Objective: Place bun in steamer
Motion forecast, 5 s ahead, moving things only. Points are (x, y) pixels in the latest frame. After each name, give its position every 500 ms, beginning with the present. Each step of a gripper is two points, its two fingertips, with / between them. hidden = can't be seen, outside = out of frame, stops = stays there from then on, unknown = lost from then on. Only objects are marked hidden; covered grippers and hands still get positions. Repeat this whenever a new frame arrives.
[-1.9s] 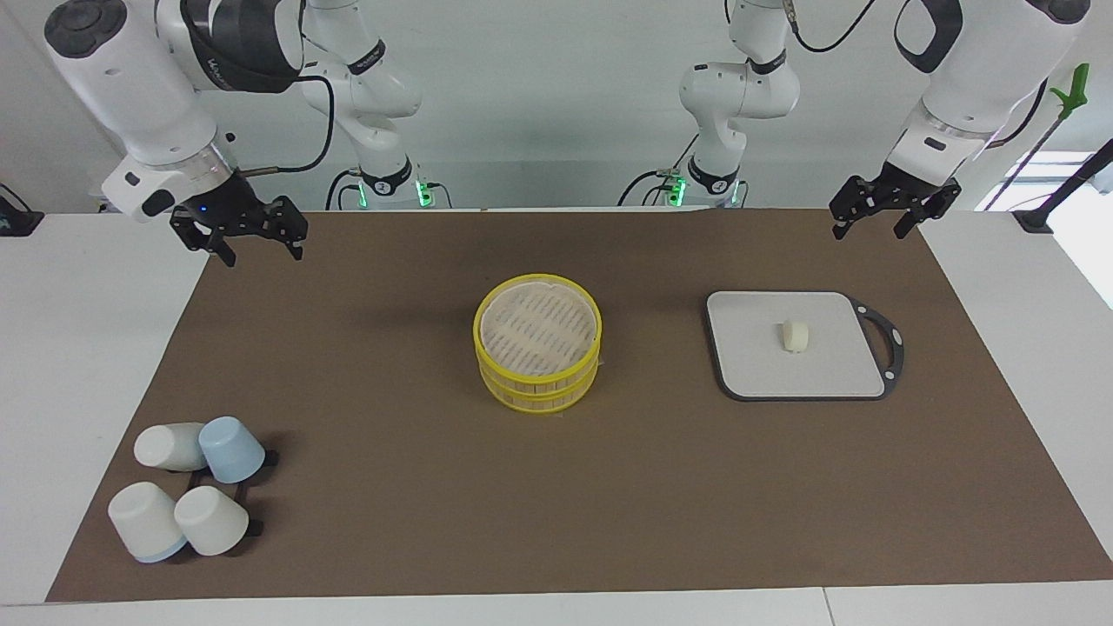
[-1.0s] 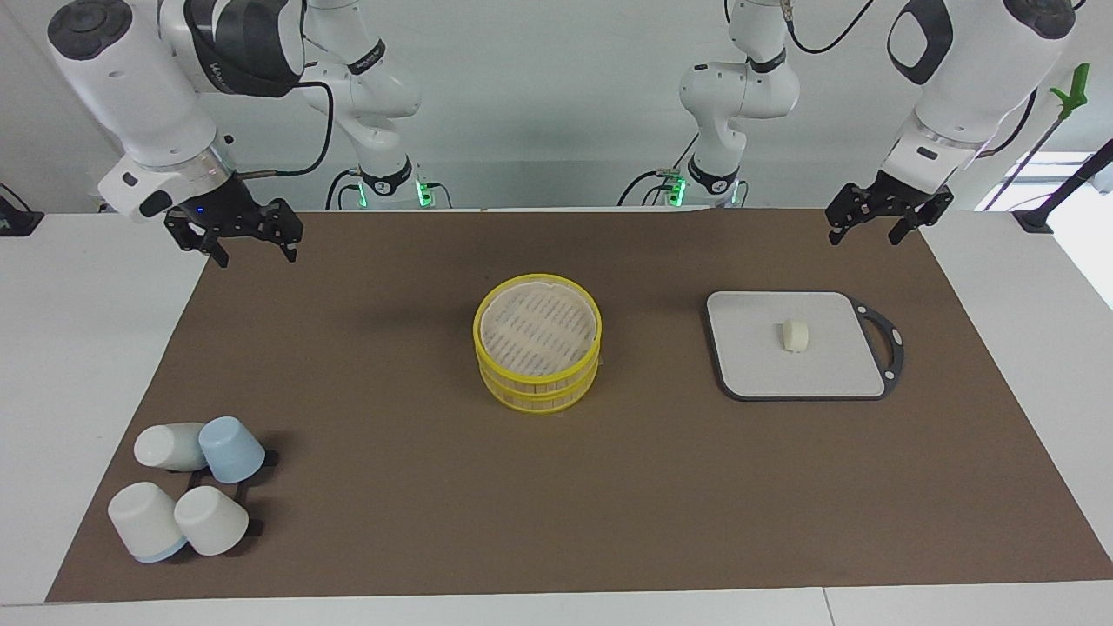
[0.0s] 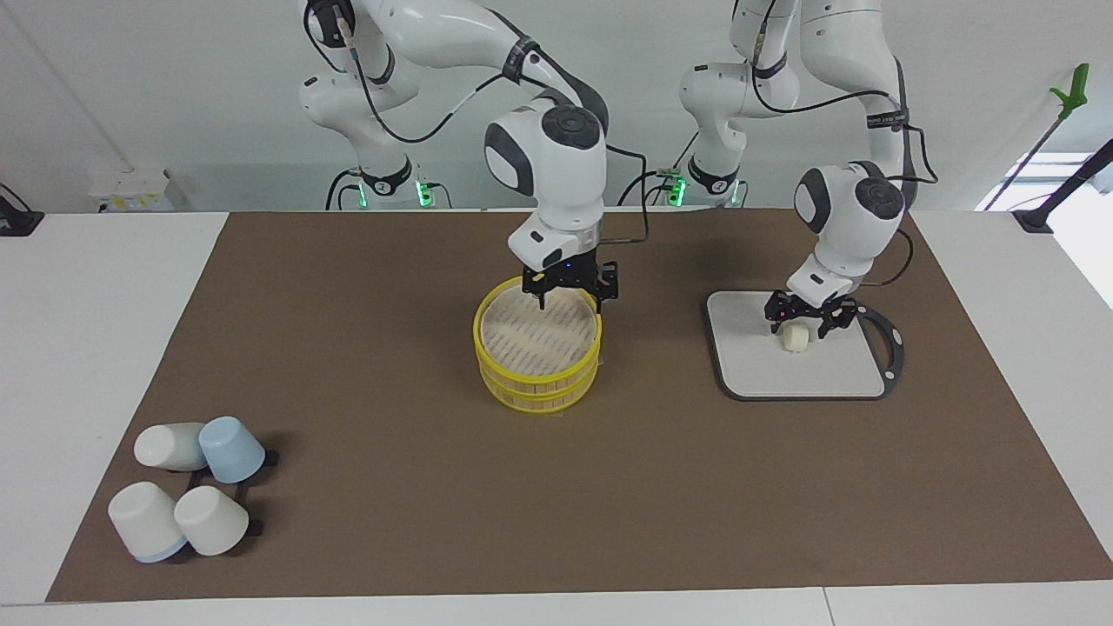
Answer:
yellow-rimmed woven steamer lid: (537, 330) (537, 330) (526, 334) (448, 355) (285, 395) (232, 408) (238, 405) (240, 405) (379, 372) (442, 351) (535, 327)
small white bun: (795, 336) (796, 337) (815, 316) (833, 280) (721, 299) (595, 335) (547, 355) (546, 356) (546, 356) (546, 356) hidden
robot's left gripper: (775, 330)/(820, 335) (787, 337)/(802, 339) (804, 321)/(816, 322) (836, 270)/(849, 271) (729, 291)/(741, 290) (553, 341)/(565, 339) (535, 360)/(556, 355) (578, 342)/(622, 327) (775, 285)/(824, 274) (807, 245)/(860, 241) (811, 236)/(866, 233)
robot's right gripper: (539, 307)/(591, 311) (569, 323)/(616, 328) (589, 332)/(599, 333) (535, 346)/(540, 346) (356, 374)/(362, 374) (304, 380)/(310, 380) (312, 380)/(319, 379) (314, 381)/(320, 380) (437, 362)/(442, 362) (572, 332)/(577, 332) (596, 336)/(601, 337)

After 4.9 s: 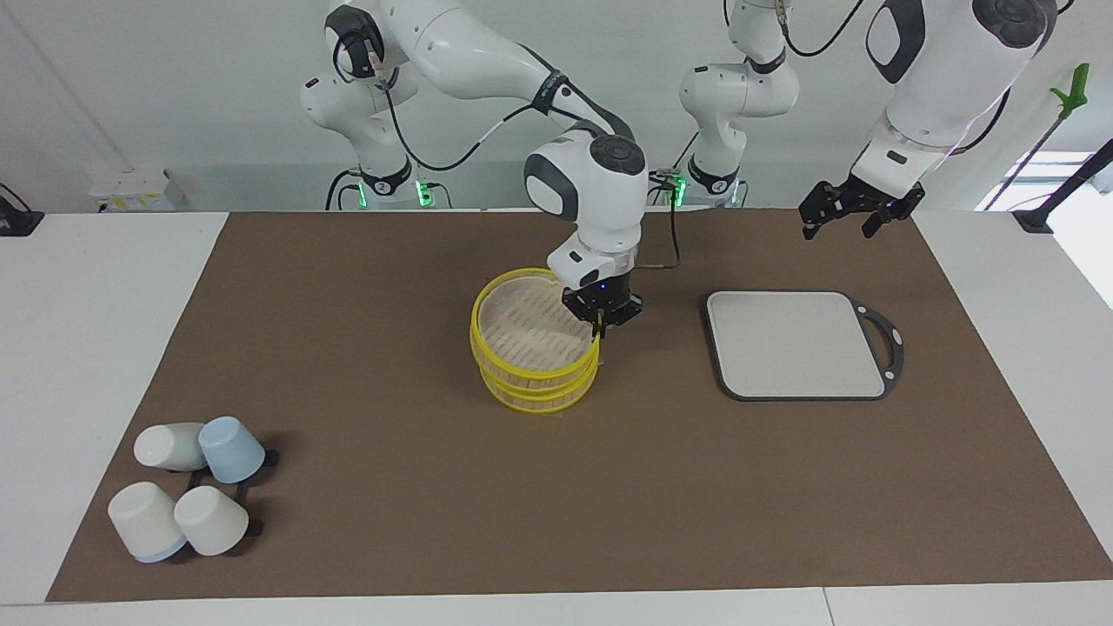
robot's right gripper: (595, 336)/(600, 336) (595, 338)/(599, 339) (603, 337)/(608, 337) (603, 339)/(608, 339) (595, 346)/(600, 347) (599, 343)/(604, 344) (598, 344)/(602, 345) (598, 343)/(603, 344) (600, 340)/(604, 341) (598, 340)/(605, 341) (573, 330)/(620, 337)

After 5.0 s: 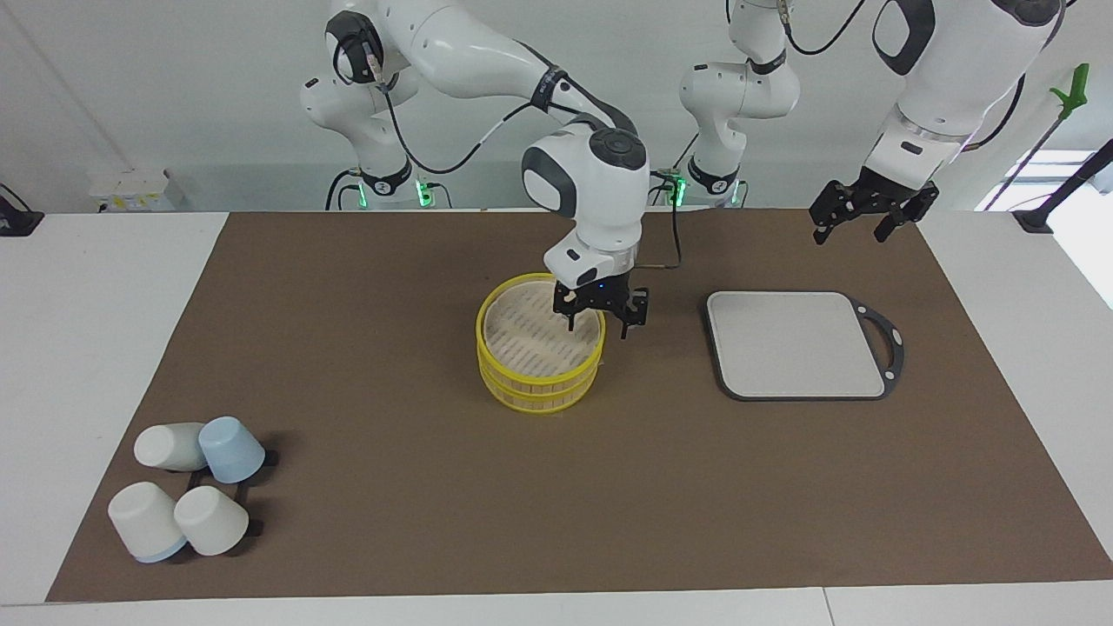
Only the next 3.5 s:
robot's right gripper: (573, 330)/(620, 337) (422, 302)/(485, 302) (273, 274)/(339, 271) (240, 279)/(305, 278) (232, 279)/(296, 280) (230, 264)/(294, 264) (221, 264)/(284, 264) (219, 264)/(283, 263)

